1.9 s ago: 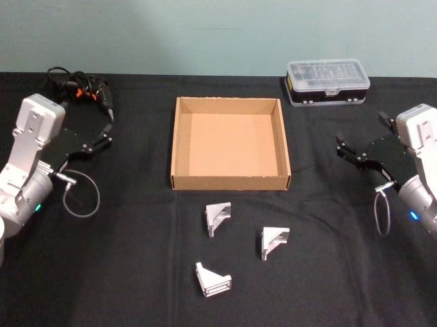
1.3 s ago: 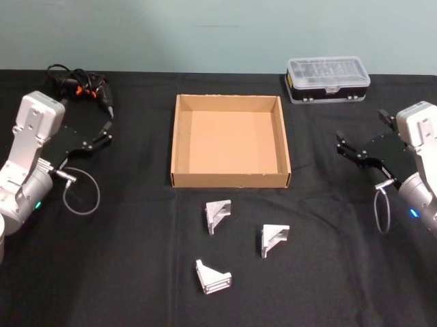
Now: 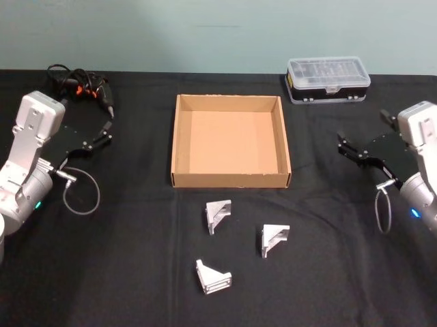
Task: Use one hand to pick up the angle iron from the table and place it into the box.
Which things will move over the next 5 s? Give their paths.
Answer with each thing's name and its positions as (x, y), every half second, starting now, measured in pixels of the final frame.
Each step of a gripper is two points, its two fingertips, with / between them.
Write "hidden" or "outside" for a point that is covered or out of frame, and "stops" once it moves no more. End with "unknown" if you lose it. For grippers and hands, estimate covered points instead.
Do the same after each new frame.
robot's right gripper: (341, 136)/(382, 115) (346, 107)/(388, 84) (332, 101)/(365, 67) (298, 153)/(316, 112) (294, 197)/(300, 154) (291, 227)/(292, 185) (286, 250)/(286, 207) (282, 262)/(280, 219) (283, 260)/(282, 217) (280, 258)/(280, 220) (277, 244)/(277, 225)

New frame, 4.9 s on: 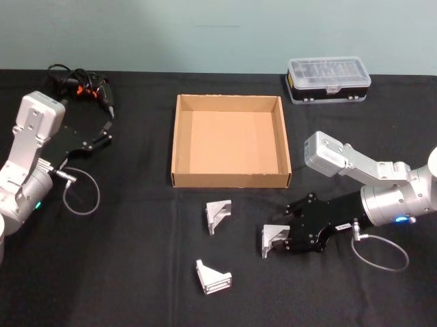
silver angle bracket: (274, 240) (272, 236) (268, 227) (269, 170) (267, 135) (260, 134) (255, 133) (255, 146) stops
robot's right gripper: (277, 247)/(277, 223) (277, 235)/(277, 230) (274, 226)/(274, 221) (268, 167)/(269, 162) (273, 130)/(274, 126) (263, 132)/(265, 129) (261, 133)/(263, 129) (257, 138)/(262, 125) (256, 147)/(268, 117) (259, 140)/(273, 105) (257, 133)/(269, 92)

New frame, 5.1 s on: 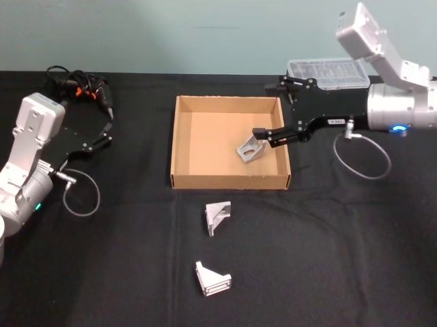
silver angle bracket: (212, 280) (212, 280) (212, 280) (212, 280) (212, 280) (212, 280) (212, 280) (212, 279) (213, 276) (213, 273) (211, 267)
robot's right gripper: (257, 133)/(268, 91) (259, 164)/(264, 117) (241, 228)/(239, 179) (234, 265)/(229, 215) (230, 283)/(222, 232) (228, 298)/(218, 248) (230, 304)/(220, 254) (229, 304)/(220, 255) (226, 298)/(221, 262) (227, 281)/(226, 269) (230, 277)/(229, 273)

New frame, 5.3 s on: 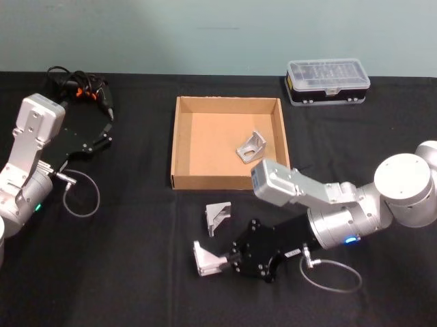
silver angle bracket: (208, 261) (206, 179) (223, 109) (217, 111) (215, 120) (196, 147) stops
robot's right gripper: (224, 267)/(224, 263) (220, 185)/(221, 181) (234, 121)/(235, 117) (226, 123)/(228, 119) (230, 126)/(232, 123) (225, 134)/(232, 120) (222, 141)/(237, 111) (227, 130)/(244, 94) (235, 134)/(248, 92) (243, 184)/(249, 140) (241, 214)/(245, 171)

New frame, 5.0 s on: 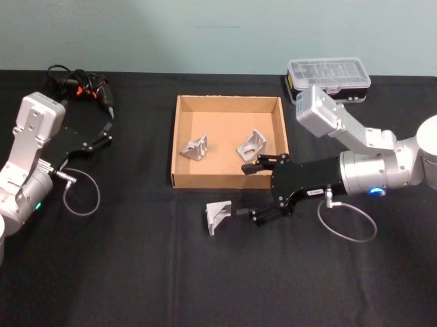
silver angle bracket: (217, 216) (217, 216) (217, 216) (217, 216) (217, 216) (217, 216) (217, 216) (216, 217) (216, 205) (224, 144) (228, 104)
robot's right gripper: (241, 214)/(245, 171) (235, 228)/(239, 186) (230, 229)/(234, 189) (227, 229)/(232, 190) (224, 228)/(230, 189) (223, 230)/(228, 194) (225, 223)/(228, 204) (229, 215)/(229, 212) (222, 209)/(223, 205) (224, 147)/(225, 143) (244, 104)/(246, 101)

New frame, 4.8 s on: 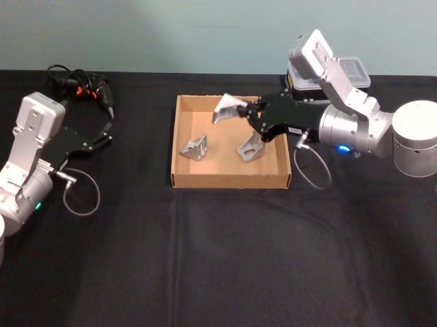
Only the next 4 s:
silver angle bracket: (228, 108) (227, 99) (224, 104) (245, 124) (249, 128) stops
robot's right gripper: (241, 111)/(242, 108) (239, 103)/(241, 100) (236, 108)/(238, 105) (230, 119)/(239, 109) (224, 126)/(244, 102) (227, 106)/(254, 76) (279, 86)/(314, 58) (312, 92)/(350, 68) (310, 92)/(348, 67)

